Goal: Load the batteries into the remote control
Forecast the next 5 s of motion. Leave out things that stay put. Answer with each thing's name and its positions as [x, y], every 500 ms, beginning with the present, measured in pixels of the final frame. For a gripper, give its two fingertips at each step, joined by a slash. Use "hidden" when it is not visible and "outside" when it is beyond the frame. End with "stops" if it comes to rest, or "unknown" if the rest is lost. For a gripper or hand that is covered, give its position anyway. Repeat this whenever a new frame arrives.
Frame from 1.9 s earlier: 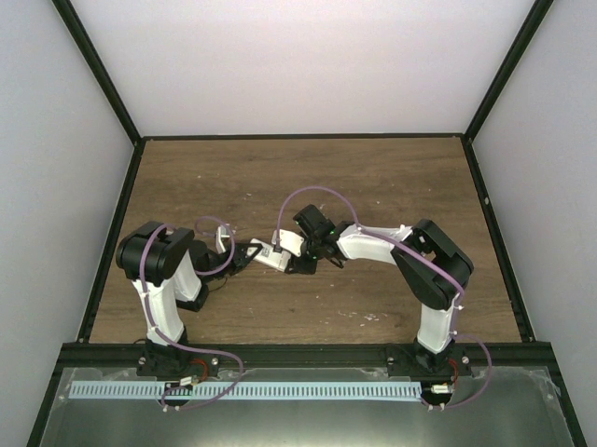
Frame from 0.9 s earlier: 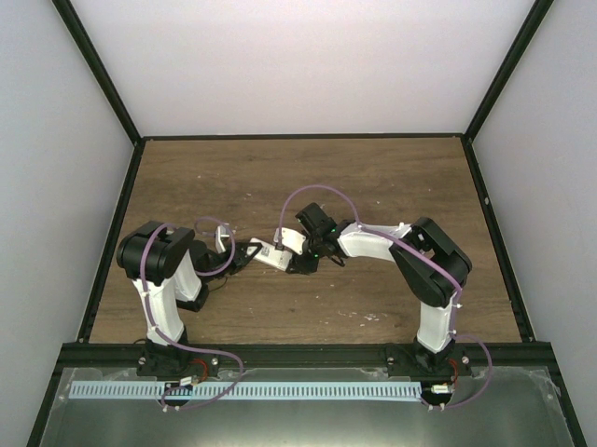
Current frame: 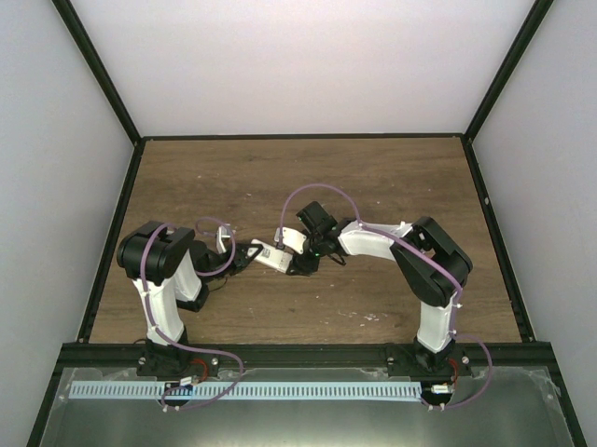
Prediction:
white remote control: [272, 257] [272, 257] [273, 257] [273, 257] [273, 257] [271, 256] [271, 256] [279, 247] [291, 248] [294, 251] [296, 252]
robot's left gripper: [261, 247]/[262, 245] [261, 247]/[262, 246] [261, 247]/[262, 246] [261, 247]/[262, 246] [261, 247]/[262, 246] [260, 246]/[261, 245] [260, 246]/[260, 245] [266, 236]/[267, 235] [283, 236]/[283, 236] [288, 237]/[288, 237] [289, 237]/[289, 236]
robot's right gripper: [289, 270]/[294, 249] [288, 270]/[293, 249] [292, 258]/[298, 241] [293, 260]/[299, 243] [289, 262]/[294, 248] [285, 260]/[288, 253] [284, 258]/[288, 250] [300, 214]/[310, 199] [310, 240]/[320, 226] [314, 264]/[323, 252] [311, 264]/[315, 258]

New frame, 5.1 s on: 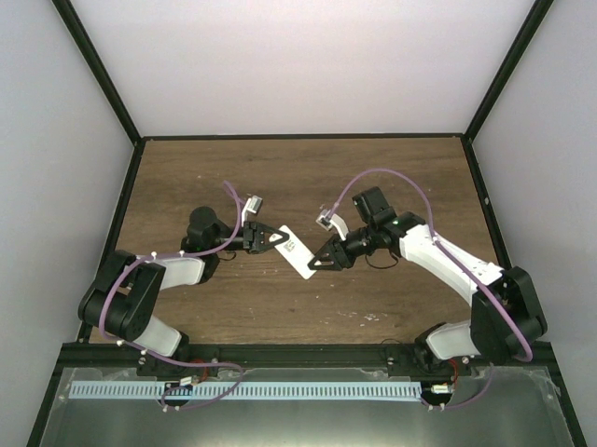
white remote control: [296, 252] [297, 252] [298, 251] [301, 250] [300, 246] [299, 246] [297, 243] [296, 241] [297, 241] [298, 241] [320, 226]
robot's left gripper: [289, 237]/[289, 236] [290, 236]/[290, 235] [291, 237]/[291, 236] [292, 236]/[292, 235] [293, 231]/[293, 231] [291, 231]/[291, 230] [290, 228]/[290, 227] [290, 225]/[290, 224] [291, 225]/[291, 225] [295, 230]/[295, 230] [269, 218]/[274, 217]
robot's right gripper: [311, 264]/[315, 258] [308, 263]/[311, 258] [306, 259]/[313, 250] [311, 256]/[320, 243] [313, 265]/[321, 254] [311, 263]/[315, 259] [308, 260]/[311, 256] [305, 255]/[309, 251] [304, 255]/[306, 252] [303, 254]/[305, 251] [317, 242]/[320, 239]

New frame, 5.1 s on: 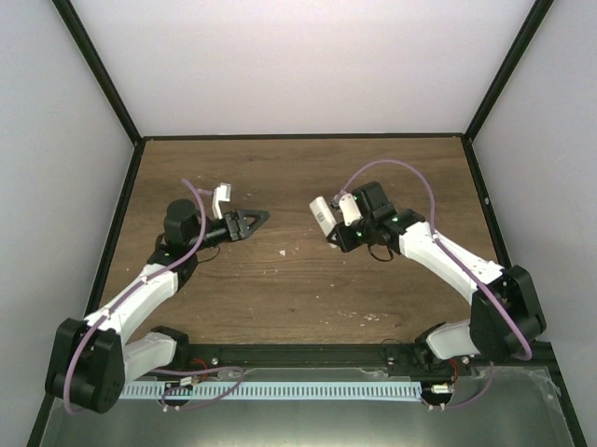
white remote control: [326, 223] hidden hidden hidden hidden hidden [307, 236] stops
robot's left gripper: [261, 216]/[269, 214] [234, 214]/[249, 208] [229, 221]/[244, 214] [229, 223]/[244, 216] [228, 223]/[244, 216] [227, 217]/[245, 211] [238, 203]/[256, 201] [252, 208]/[269, 208] [266, 213]/[283, 216] [272, 214]/[289, 218] [274, 212]/[291, 217]
robot's right gripper: [331, 237]/[334, 235] [352, 229]/[356, 227] [320, 244]/[323, 241] [313, 248]/[320, 240] [299, 253]/[315, 236] [311, 243]/[335, 230] [330, 243]/[354, 235] [333, 254]/[357, 246] [331, 253]/[356, 244] stops

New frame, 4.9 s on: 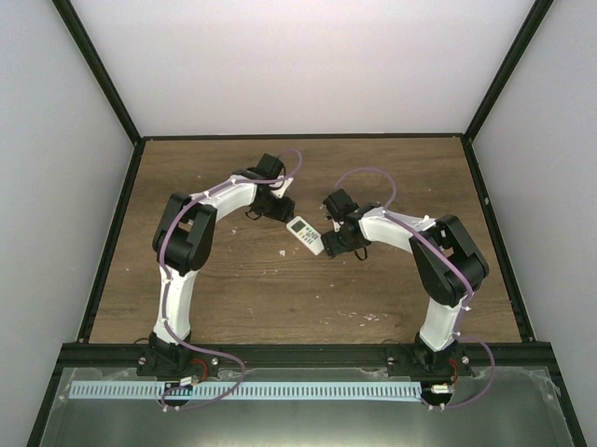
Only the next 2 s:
robot's left gripper: [274, 212]/[291, 217] [274, 212]/[291, 217] [272, 212]/[291, 217] [258, 211]/[280, 213] [244, 180]/[270, 181]
robot's right gripper: [328, 250]/[353, 241] [326, 250]/[352, 243] [327, 250]/[353, 243] [333, 256]/[363, 250] [335, 235]/[369, 229]

